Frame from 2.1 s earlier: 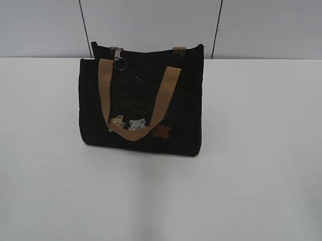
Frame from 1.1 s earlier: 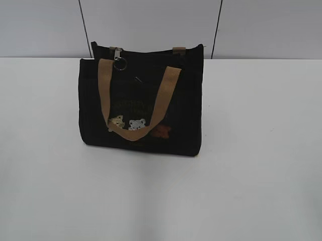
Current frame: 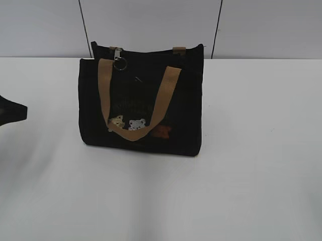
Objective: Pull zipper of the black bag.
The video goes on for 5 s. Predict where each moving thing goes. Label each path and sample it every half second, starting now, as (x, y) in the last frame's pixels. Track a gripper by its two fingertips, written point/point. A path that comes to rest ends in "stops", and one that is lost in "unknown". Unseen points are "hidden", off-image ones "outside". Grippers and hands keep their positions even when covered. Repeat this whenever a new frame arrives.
robot's left gripper: (3, 108)/(21, 109) (43, 101)/(55, 110) (71, 91)/(82, 101) (84, 102)/(92, 107) (89, 104)/(89, 104) (91, 104)/(91, 104) stops
robot's right gripper: outside outside outside outside outside outside outside outside (231, 114)/(248, 94) (170, 70)/(185, 55) (123, 57)/(138, 43)

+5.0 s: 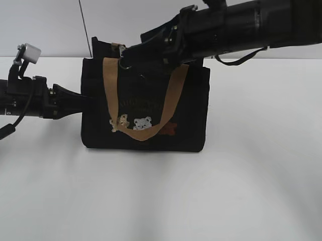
robot's right gripper: (126, 56)/(141, 42) (122, 68)/(137, 54) (122, 69)/(133, 58) (123, 64)/(133, 51) (123, 71)/(135, 57) (125, 81)/(136, 67) (124, 81)/(137, 69) (121, 71)/(133, 62) (123, 76)/(132, 68) (121, 74)/(132, 66) (123, 72)/(128, 68)

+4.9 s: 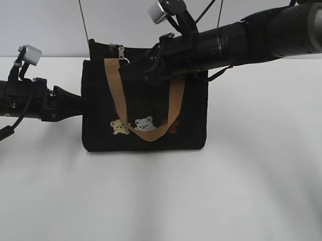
metal zipper pull with ring: (123, 58) (123, 58) (123, 57) (129, 50) (130, 48) (132, 44) (139, 45) (146, 45) (165, 44) (194, 43) (191, 54)
robot's right gripper: (122, 73)/(129, 67) (122, 67)/(127, 64) (126, 61)/(126, 61) (136, 47)/(136, 47) (137, 41)/(137, 41) (140, 39)/(140, 39) (145, 38)/(145, 38) (150, 44)/(150, 44) (179, 34)/(179, 34) (200, 32)/(200, 32) (186, 44)/(201, 37)

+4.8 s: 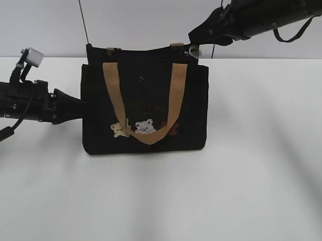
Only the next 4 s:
metal zipper pull with ring: (193, 52) (186, 58) stops
robot's left gripper: (92, 109)/(93, 110) (74, 97)/(85, 103) (44, 87)/(58, 94) outside/(6, 102) outside outside stops
robot's right gripper: (191, 40)/(198, 37) (196, 55)/(212, 44) (224, 66)/(241, 57) (269, 77)/(287, 63) outside outside stops

